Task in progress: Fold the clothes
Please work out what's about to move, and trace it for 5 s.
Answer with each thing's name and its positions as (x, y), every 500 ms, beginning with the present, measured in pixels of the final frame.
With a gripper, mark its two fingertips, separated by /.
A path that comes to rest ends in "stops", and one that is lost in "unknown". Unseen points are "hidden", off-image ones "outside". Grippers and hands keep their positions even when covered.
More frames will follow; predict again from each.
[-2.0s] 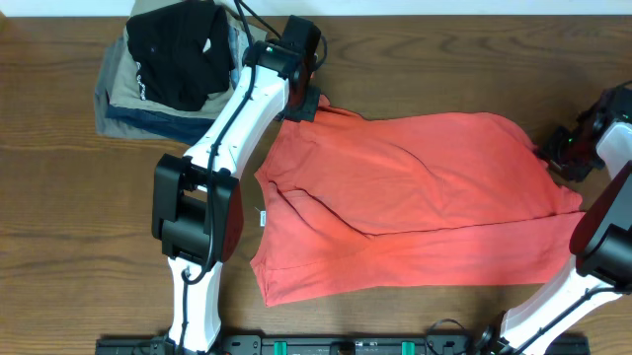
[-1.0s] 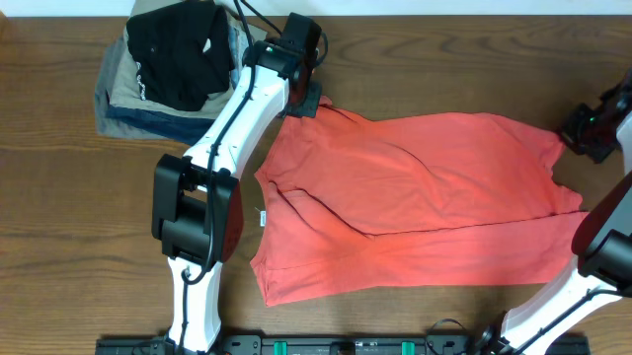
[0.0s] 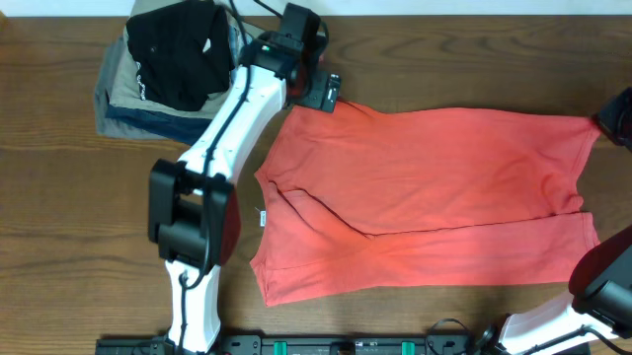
red t-shirt: (416, 198) (416, 198) (416, 200) (416, 201) (418, 211) (418, 224) (422, 234) (424, 237) (425, 239) (425, 241) (422, 248)
robot's left gripper: (287, 84)/(330, 96) (304, 91)/(322, 97) (311, 100)/(312, 100) (299, 107)/(300, 107) (283, 149)/(283, 150) (288, 182)/(289, 182) (288, 218)/(289, 218) (279, 232)/(280, 233) (281, 249)/(282, 249) (276, 263)/(277, 263) (269, 276)/(270, 276)
robot's right gripper: (604, 121)/(604, 121) (593, 116)/(593, 116) (593, 116)/(593, 116) (593, 116)/(593, 116) (604, 125)/(604, 125) (613, 151)/(613, 151) (622, 158)/(622, 158) (625, 177)/(625, 177) outside outside outside

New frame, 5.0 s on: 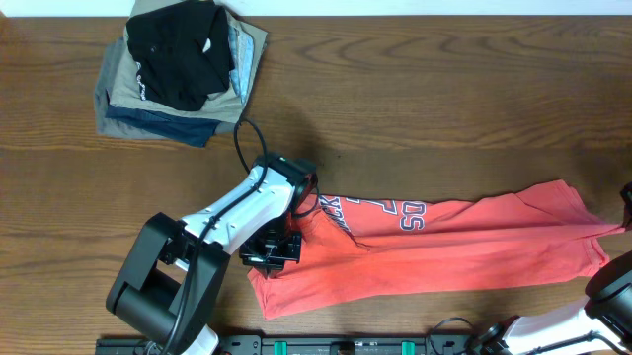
red t-shirt: (422, 248) (420, 248) (419, 248) (419, 248) (418, 248) (417, 248) (416, 248) (416, 248) (415, 248) (413, 248) (396, 242)
robot's left gripper: (269, 276)/(270, 276) (255, 278)/(289, 283) (267, 244)/(299, 249) (275, 236)/(297, 239) (267, 264)/(268, 264) (255, 282)/(270, 285) (265, 263)/(284, 266) (291, 243)/(300, 244) (284, 245)/(285, 245) (276, 248)/(277, 248) (251, 237)/(252, 237)
robot's right gripper: outside (621, 210)/outside (593, 179)/(618, 219) (579, 171)/(607, 208) (579, 173)/(605, 209) (577, 175)/(605, 211) (559, 168)/(585, 196) (534, 192)/(535, 193) (515, 228)/(516, 228) (520, 223)/(522, 225) (520, 221)/(525, 226)

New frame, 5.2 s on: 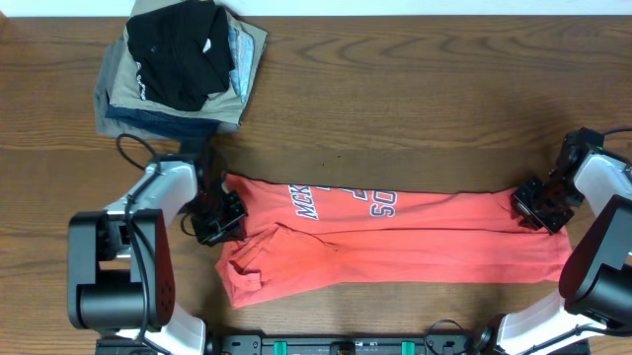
red t-shirt: (385, 238) (379, 237) (373, 237) (369, 237) (369, 237) (369, 237) (369, 237) (369, 237) (384, 234) (402, 232) (412, 230)
robot's left gripper: (241, 235)/(242, 235) (206, 221)/(219, 215) (191, 227)/(232, 207) (191, 226)/(232, 206) (191, 226)/(232, 207) (191, 223)/(232, 204) (191, 223)/(232, 204) (191, 223)/(232, 203) (191, 222)/(232, 203) (196, 225)/(236, 204) (210, 193)/(255, 179)
robot's right gripper: (514, 218)/(519, 223) (529, 162)/(559, 195) (556, 193)/(584, 234) (519, 213)/(546, 251) (536, 195)/(563, 233) (528, 168)/(565, 191) (525, 207)/(575, 221) (513, 224)/(558, 238) (514, 225)/(550, 239) (525, 230)/(526, 230) (592, 203)/(592, 203)

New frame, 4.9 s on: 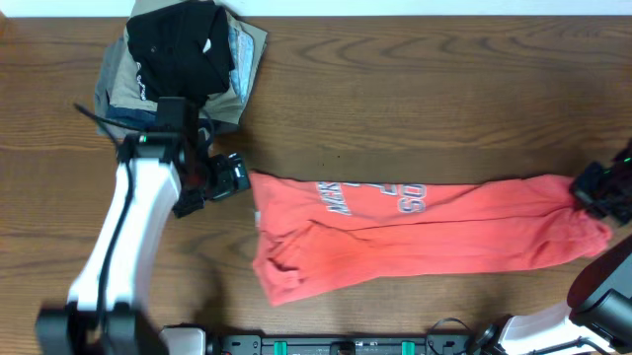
red t-shirt: (416, 230) (400, 230) (388, 230) (380, 231) stops
robot's left gripper: (203, 199)/(247, 182) (215, 202)/(261, 190) stops
robot's right gripper: (584, 210)/(584, 210) (540, 185)/(541, 185) (469, 186)/(469, 186) (421, 213)/(425, 214) (393, 234)/(419, 234) (436, 207)/(456, 208) (416, 244)/(419, 244) (397, 243)/(398, 243) (427, 200)/(442, 201) (405, 241)/(412, 241) (377, 239)/(385, 239)

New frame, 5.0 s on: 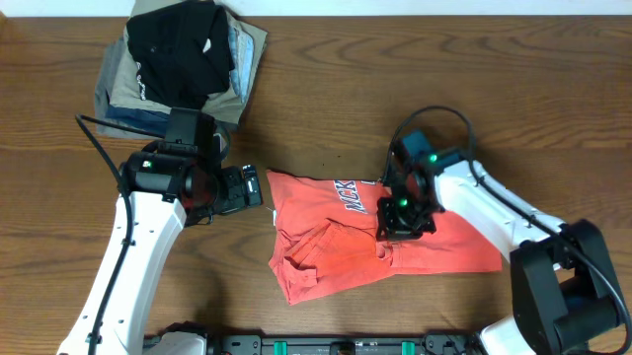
red t-shirt: (378, 231) (378, 231) (378, 231) (378, 231) (378, 231) (362, 235) (340, 234) (318, 229) (342, 233) (357, 234) (367, 234)
robot's left gripper: (212, 206)/(258, 193) (209, 207)/(255, 193) (223, 209)/(259, 193) (263, 230)/(293, 218) (282, 235)/(310, 221) (296, 240)/(297, 240) (232, 226)/(232, 225) (264, 207)/(265, 206) (338, 213)/(339, 213) (369, 224)/(371, 224) (401, 227)/(405, 227)
robot's right gripper: (378, 238)/(387, 238) (414, 196)/(462, 202) (474, 184)/(520, 206) stops

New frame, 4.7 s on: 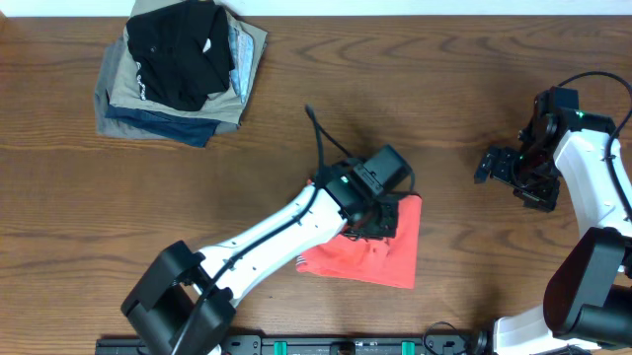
red t-shirt: (361, 234) (371, 235) (373, 235) (373, 236) (373, 236) (378, 237) (384, 239) stops
robot's left gripper: (383, 227)/(384, 228) (398, 228)/(414, 231) (378, 241)/(397, 246) (326, 203)/(365, 211) (340, 216)/(373, 225) (374, 238)/(375, 239) (412, 260)/(413, 261) (417, 276)/(430, 282) (414, 254)/(459, 279) (318, 187)/(364, 183) (334, 200)/(364, 196)

